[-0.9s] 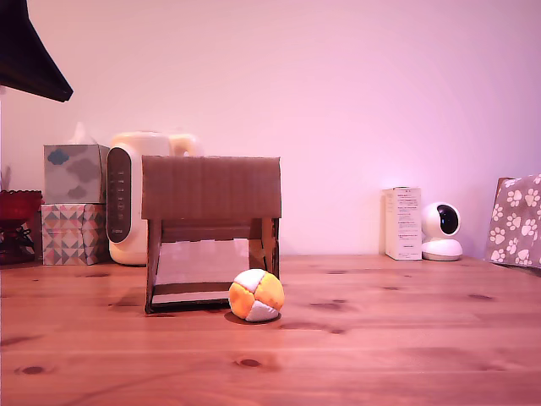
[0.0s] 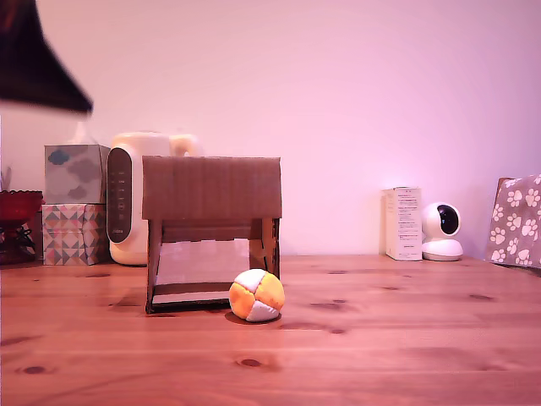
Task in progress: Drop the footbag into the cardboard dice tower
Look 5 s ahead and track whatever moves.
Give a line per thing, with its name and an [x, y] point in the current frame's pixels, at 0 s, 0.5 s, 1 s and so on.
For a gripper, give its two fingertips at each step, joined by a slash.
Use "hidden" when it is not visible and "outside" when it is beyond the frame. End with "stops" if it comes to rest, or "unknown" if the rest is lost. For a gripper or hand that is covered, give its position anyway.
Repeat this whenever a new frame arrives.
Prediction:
orange and white footbag: [256, 295] [256, 295] [256, 295] [256, 295] [256, 295] [256, 295] [253, 295] [257, 295] [259, 294] [249, 223] [228, 110]
black robot gripper: [88, 113]/[92, 105] [141, 155]/[144, 148] [193, 197]/[197, 191] [242, 231]/[228, 228] [283, 252]/[228, 256] [283, 264]/[221, 269] [287, 291]/[228, 291] [281, 292]/[239, 289] [267, 296]/[256, 288] [254, 220]/[252, 212] [232, 104]/[235, 98]

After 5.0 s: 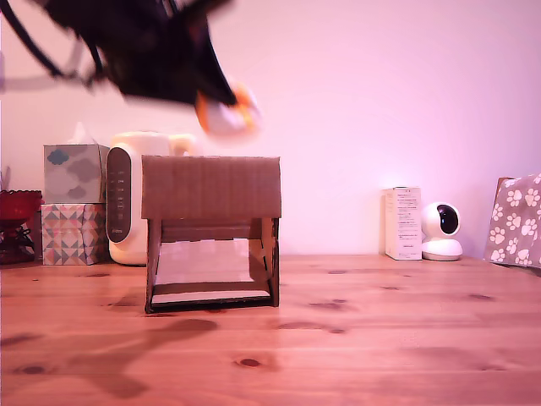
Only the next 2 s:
orange and white footbag: [228, 110] [191, 76] [218, 94] [216, 121] [233, 240]
black robot gripper: [232, 104]/[235, 98] [193, 75]/[197, 69] [221, 90]/[224, 85] [220, 119]/[223, 114] [199, 122]/[217, 118]

